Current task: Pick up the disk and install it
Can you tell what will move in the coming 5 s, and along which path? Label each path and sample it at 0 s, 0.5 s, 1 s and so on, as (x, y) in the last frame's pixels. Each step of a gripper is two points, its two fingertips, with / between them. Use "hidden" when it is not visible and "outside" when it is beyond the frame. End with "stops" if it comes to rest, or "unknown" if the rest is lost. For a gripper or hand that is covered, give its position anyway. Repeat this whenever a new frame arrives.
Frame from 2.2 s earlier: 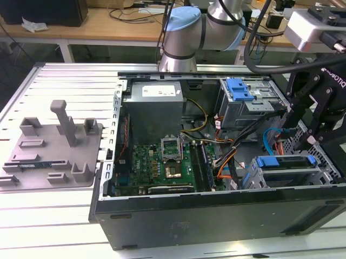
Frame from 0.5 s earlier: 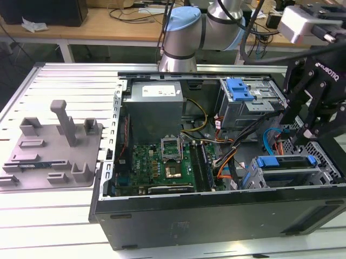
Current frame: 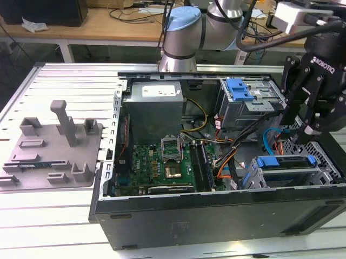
gripper: (285, 124)/(298, 141) (287, 118)/(300, 133) (289, 118)/(301, 134) (295, 121)/(307, 136) (295, 122)/(306, 136) (290, 116)/(300, 129) (287, 109)/(297, 121) (286, 106)/(296, 117) (286, 103)/(296, 111) (293, 106)/(305, 113) (294, 110)/(304, 117)

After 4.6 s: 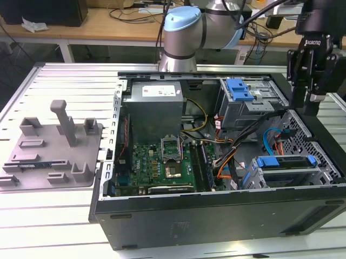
gripper: (295, 106)/(307, 114) (293, 110)/(303, 117) (292, 113)/(301, 120) (293, 117)/(304, 124) (293, 117)/(304, 123) (291, 119)/(302, 125) (293, 123)/(298, 126) (291, 126)/(296, 130) (290, 128)/(295, 131) stops

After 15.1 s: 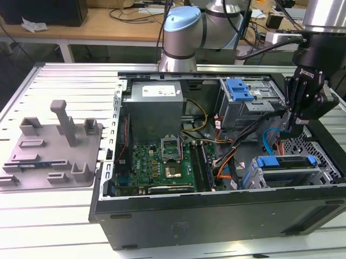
gripper: (293, 131)/(294, 133) (291, 129)/(292, 131) (290, 128)/(292, 130) (293, 130)/(294, 132) (295, 131)/(296, 133) (297, 132)/(298, 135) (298, 134)/(300, 136) (300, 137)/(302, 140) (302, 139)/(304, 142) stops

